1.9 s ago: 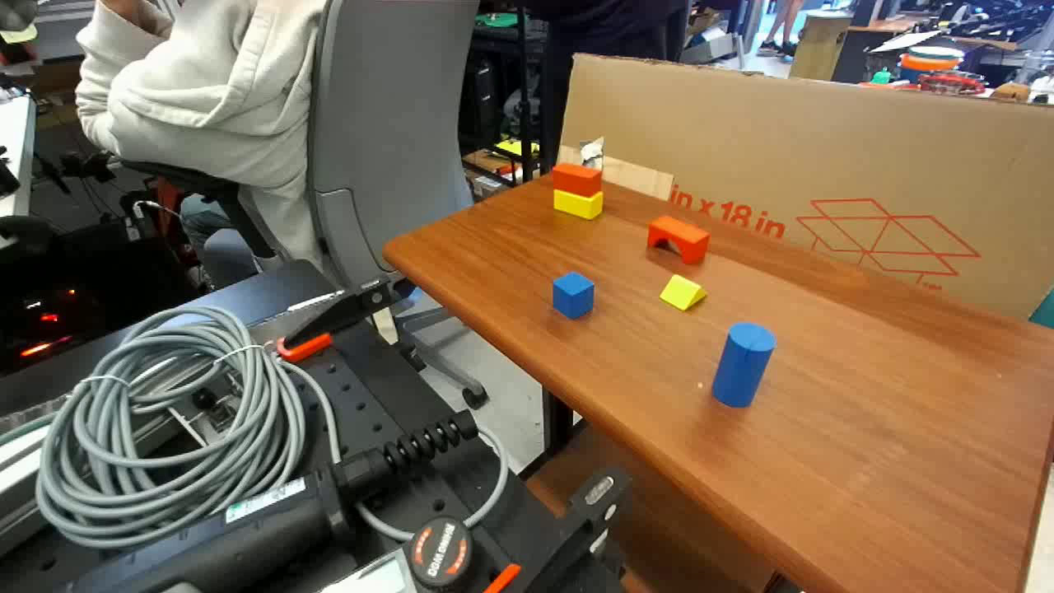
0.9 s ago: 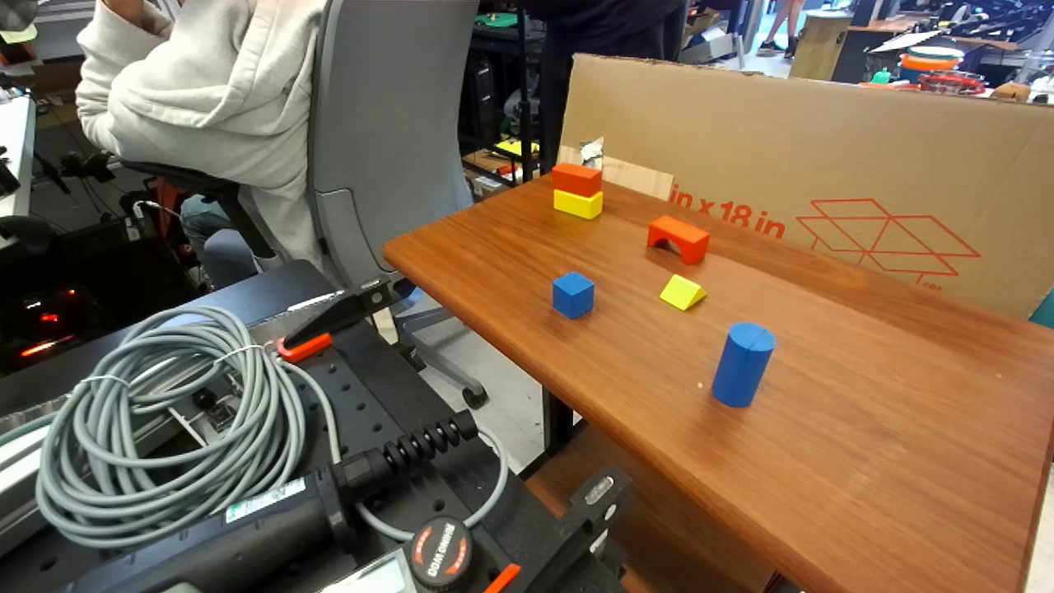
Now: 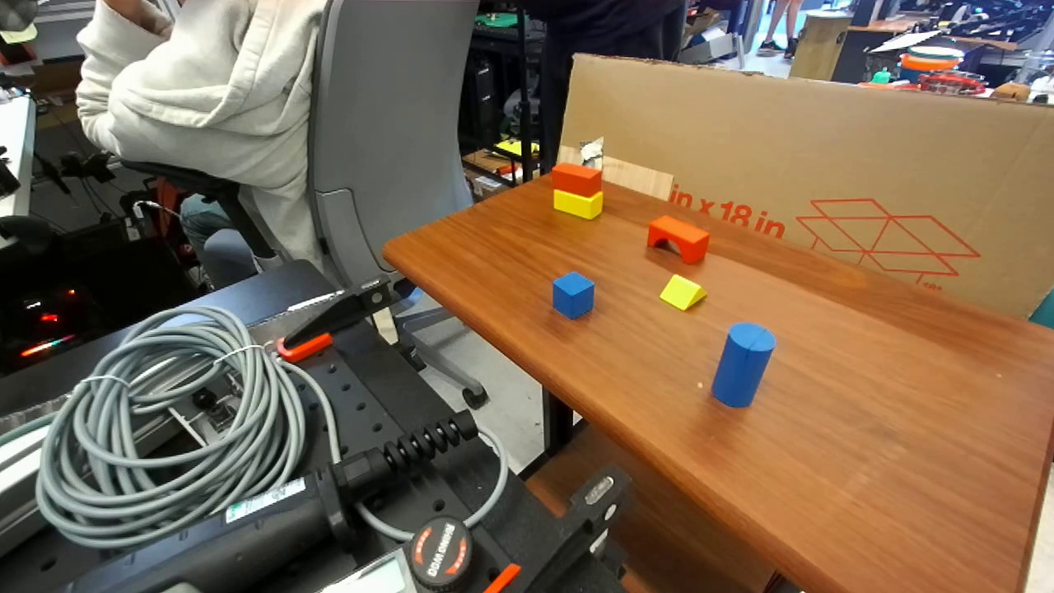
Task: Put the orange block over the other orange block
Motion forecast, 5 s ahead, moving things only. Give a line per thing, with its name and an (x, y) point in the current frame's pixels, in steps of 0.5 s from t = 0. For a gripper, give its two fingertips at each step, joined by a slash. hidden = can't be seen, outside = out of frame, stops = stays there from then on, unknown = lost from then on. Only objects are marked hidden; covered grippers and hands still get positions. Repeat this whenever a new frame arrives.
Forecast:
gripper: outside outside outside outside outside (615, 41)/(511, 4) (671, 103)/(590, 70) (707, 134)/(636, 100) (722, 176)/(657, 144) (722, 207)/(660, 176) (719, 232)/(657, 203)

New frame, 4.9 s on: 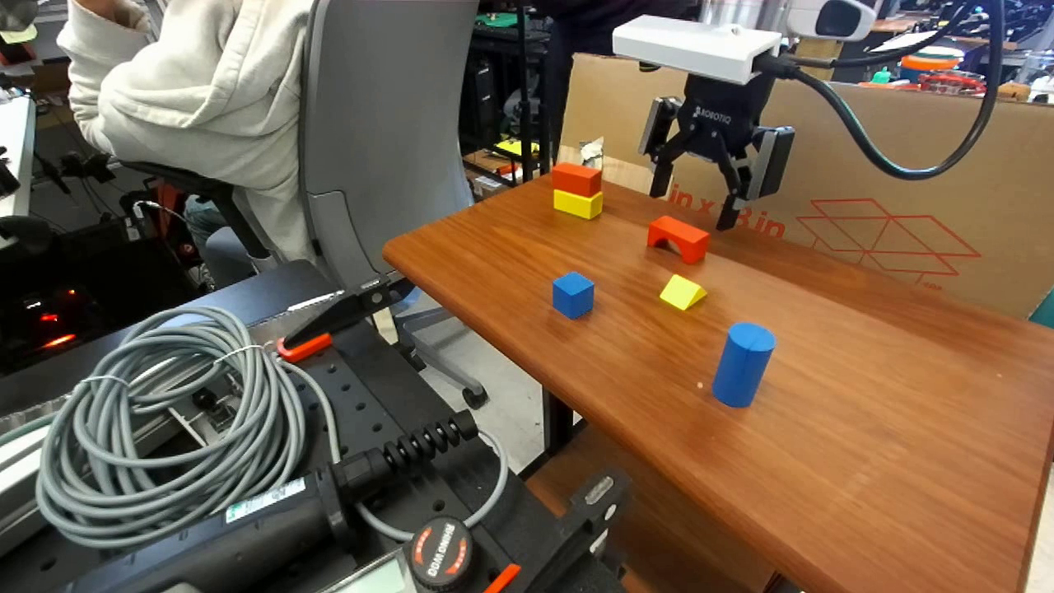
orange arch block: (679, 239) (678, 238) (669, 232) (649, 196) (631, 122) (604, 104) (591, 104) (588, 116) (586, 130) (579, 144) (575, 149)
gripper: (720, 229)/(659, 199) (712, 243)/(653, 217) (696, 244)/(654, 227) (678, 206)/(634, 193) (662, 128)/(616, 122) (635, 110)/(590, 104) (622, 110)/(577, 102) (616, 124)/(573, 114) (613, 138)/(573, 127) (605, 155)/(566, 144) (603, 158)/(564, 147)

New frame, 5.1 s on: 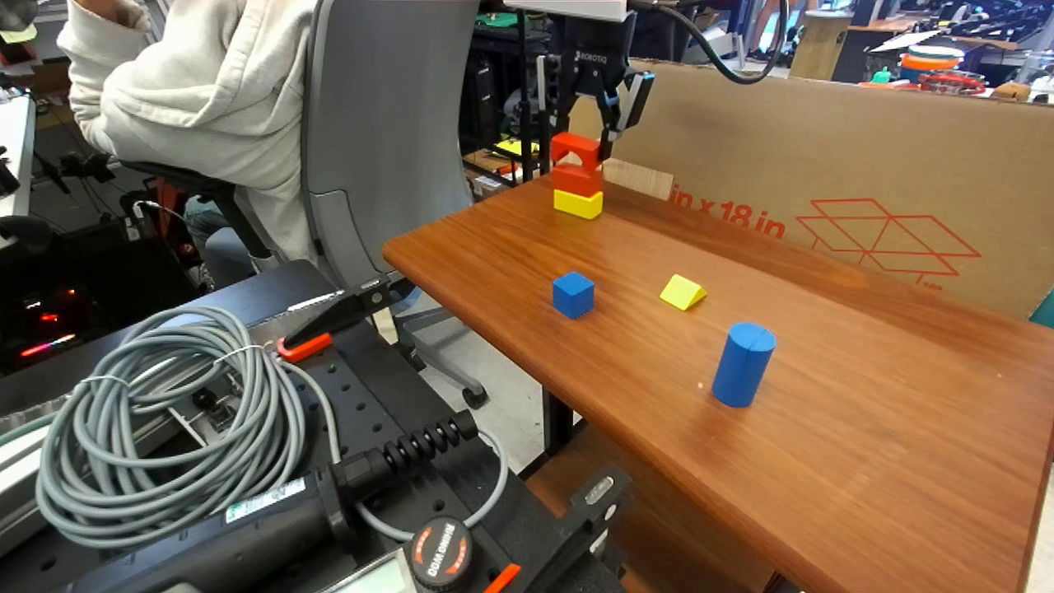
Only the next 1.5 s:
gripper: (602, 159)/(563, 147) (602, 164)/(563, 152) (611, 160)/(555, 143) (590, 123)/(524, 110)

